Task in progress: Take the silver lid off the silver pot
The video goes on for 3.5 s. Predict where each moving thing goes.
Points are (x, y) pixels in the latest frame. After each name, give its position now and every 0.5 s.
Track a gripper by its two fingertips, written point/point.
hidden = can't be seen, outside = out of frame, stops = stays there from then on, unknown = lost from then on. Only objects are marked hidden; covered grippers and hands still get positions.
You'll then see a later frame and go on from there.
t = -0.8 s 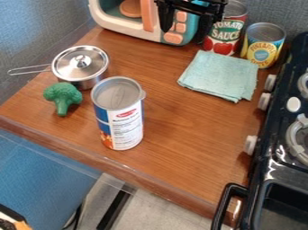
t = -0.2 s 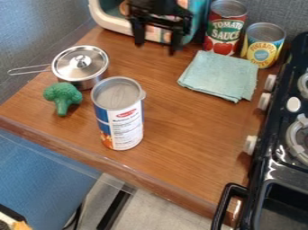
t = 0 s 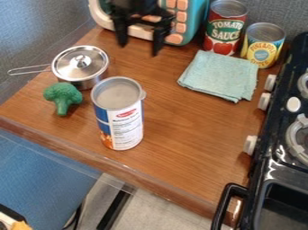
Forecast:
silver lid: (80, 63) (80, 63) (80, 63) (79, 63) (78, 63) (116, 51) (141, 59) (145, 71)
black robot gripper: (122, 47)/(155, 56) (73, 54)/(105, 61) (66, 60)/(98, 66) (66, 63)/(91, 68) (73, 66)/(81, 68) (111, 54)/(119, 56) (136, 62)/(144, 64) (140, 73)/(148, 75)

